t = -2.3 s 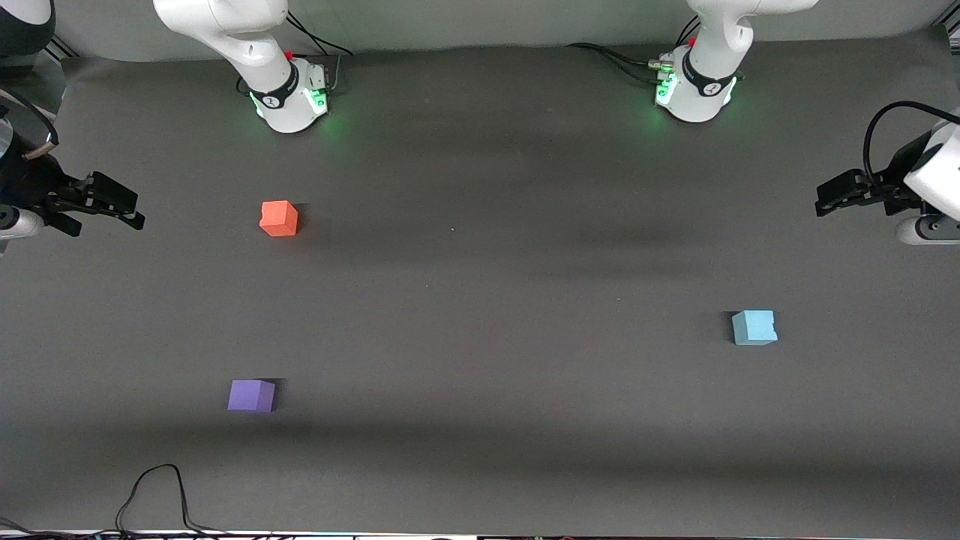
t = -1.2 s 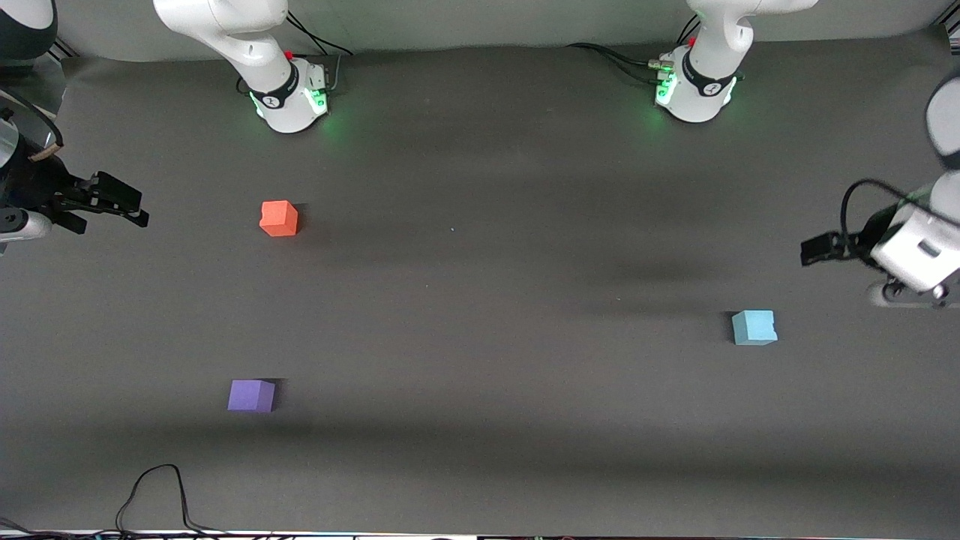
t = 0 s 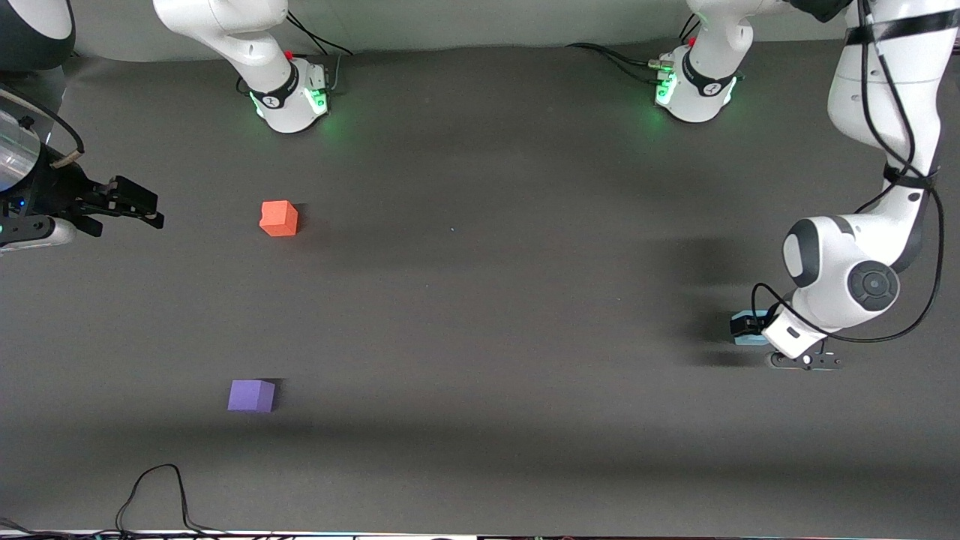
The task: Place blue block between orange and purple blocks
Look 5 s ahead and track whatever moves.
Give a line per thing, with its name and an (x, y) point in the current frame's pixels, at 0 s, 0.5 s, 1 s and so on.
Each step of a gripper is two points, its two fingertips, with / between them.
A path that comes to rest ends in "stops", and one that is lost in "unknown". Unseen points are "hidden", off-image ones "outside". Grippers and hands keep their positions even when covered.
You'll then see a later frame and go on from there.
light blue block: (754, 327) (754, 327) (762, 330) (828, 307) hidden hidden hidden hidden hidden hidden (449, 261)
robot's left gripper: (738, 333)/(780, 334) (736, 335)/(771, 335) (747, 337)/(772, 337) (810, 315)/(841, 315) (705, 286)/(737, 284) (485, 236)/(516, 233) (424, 222)/(449, 221) (433, 262)/(454, 260) (436, 269)/(460, 266) (431, 270)/(470, 264) (513, 300)/(561, 287)

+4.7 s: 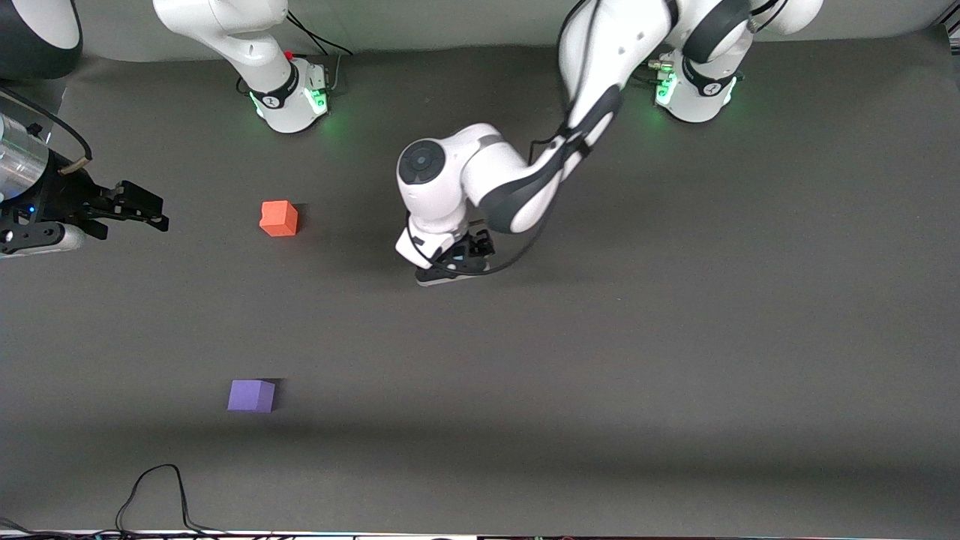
robot's left gripper: (437, 269)/(478, 261) (594, 318)/(644, 303) (769, 277)/(824, 270) (807, 230)/(869, 229) (814, 211)/(876, 213) stops
robot's right gripper: (109, 234)/(165, 226) (142, 230)/(198, 222) (302, 177)/(359, 171) (372, 177)/(427, 172) (404, 219)/(453, 216) (424, 234)/(466, 229) (438, 259)/(475, 254) (439, 261)/(475, 254) (438, 263)/(474, 254) (431, 275)/(467, 263) (430, 282)/(465, 269)

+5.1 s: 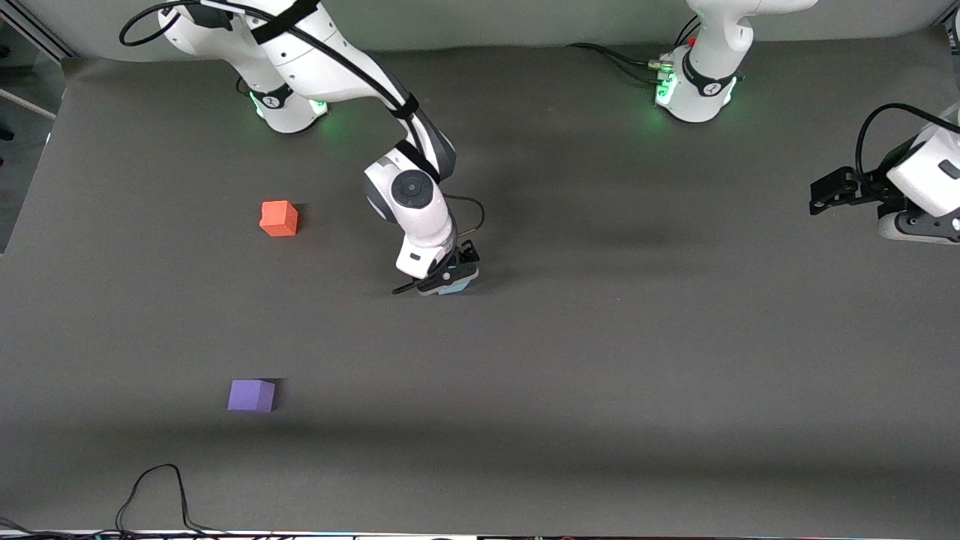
light blue block: (449, 276) (440, 277) (432, 279) (329, 246) (234, 242) (189, 245) (178, 257) (233, 289) (261, 307) stops
robot's right gripper: (430, 283)/(466, 270) (434, 286)/(464, 276) (423, 286)/(447, 279) (316, 248)/(346, 242) (230, 241)/(259, 235) (126, 240)/(154, 234) (168, 261)/(194, 257) (222, 291)/(244, 289) (252, 311)/(273, 308) (255, 312)/(275, 309) (246, 314)/(278, 310)

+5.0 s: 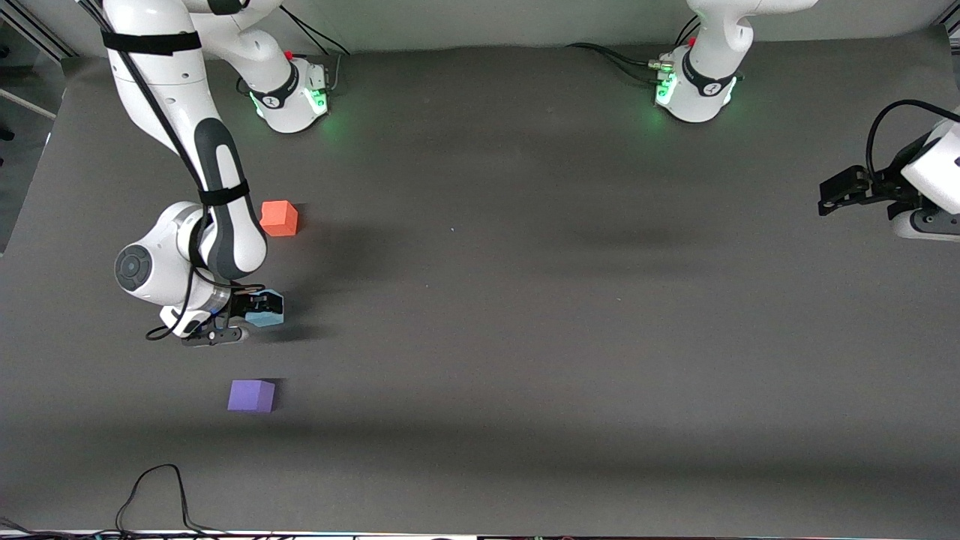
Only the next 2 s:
robot's right gripper: (247, 313)/(278, 310) (230, 318)/(267, 312) (212, 307)/(253, 297) (194, 286)/(239, 274) (193, 258)/(243, 248)

